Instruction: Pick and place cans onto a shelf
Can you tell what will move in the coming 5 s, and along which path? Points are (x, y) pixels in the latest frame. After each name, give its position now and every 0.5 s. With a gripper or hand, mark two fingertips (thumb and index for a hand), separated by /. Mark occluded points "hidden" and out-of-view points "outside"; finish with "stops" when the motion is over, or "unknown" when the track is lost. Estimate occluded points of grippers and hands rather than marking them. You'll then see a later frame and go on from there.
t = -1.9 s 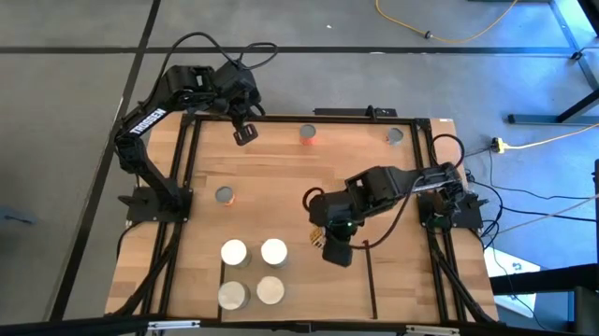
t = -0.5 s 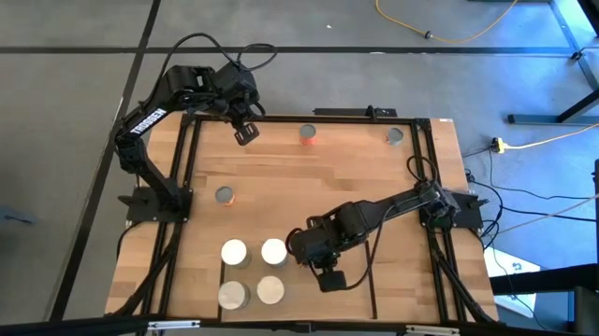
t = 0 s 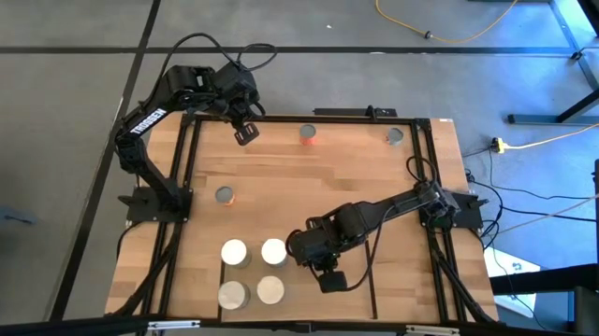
robot's right gripper: (316, 266)/(315, 263) (315, 266)/(315, 263) (322, 249)/(321, 245) (321, 190)/(321, 187) (305, 122)/(305, 121) (317, 77)/(317, 76) (314, 76)/(314, 75) (312, 97)/(312, 97) (307, 122)/(308, 122) (306, 135)/(307, 133) (306, 140)/(308, 138)

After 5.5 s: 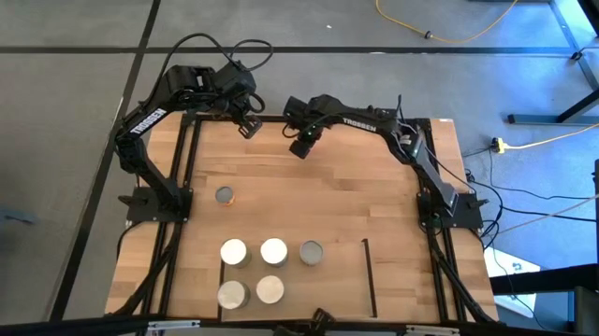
robot's left gripper: (247, 110)/(247, 110) (247, 110)/(247, 110) (247, 110)/(247, 110) (246, 109)/(246, 109) (243, 104)/(243, 104) (235, 94)/(235, 94) (223, 84)/(223, 84) (216, 103)/(216, 103) stops
robot's right gripper: (306, 143)/(308, 140) (318, 157)/(320, 154) (319, 154)/(320, 150) (306, 151)/(307, 147) (307, 146)/(308, 143) (308, 149)/(308, 146) (312, 153)/(312, 150) (308, 150)/(308, 147) (302, 154)/(302, 151) (304, 148)/(304, 145) (307, 144)/(308, 141)

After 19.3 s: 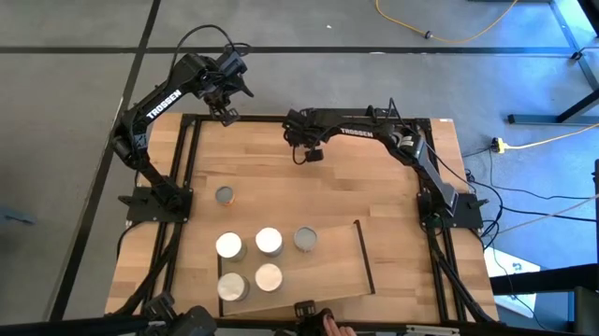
human hand: (324, 331)/(325, 315) (325, 331)/(326, 314) (325, 331)/(326, 313) (325, 330)/(326, 313) (325, 332)/(326, 315) (325, 333)/(326, 318) (325, 334)/(327, 324) (325, 334)/(328, 332) outside outside outside
robot's left gripper: (221, 104)/(221, 104) (221, 104)/(221, 104) (221, 104)/(221, 104) (221, 104)/(221, 104) (221, 104)/(221, 104) (221, 104)/(221, 104) (221, 104)/(221, 104) (221, 104)/(221, 104) (223, 103)/(223, 103) (231, 111)/(231, 111) (231, 111)/(231, 111)
robot's right gripper: (309, 138)/(308, 134) (309, 136)/(309, 132) (307, 134)/(307, 130) (307, 134)/(307, 130) (308, 134)/(307, 130) (307, 132)/(307, 132) (310, 136)/(310, 136) (312, 139)/(312, 139) (320, 143)/(320, 143) (314, 150)/(314, 148) (312, 148)/(312, 147)

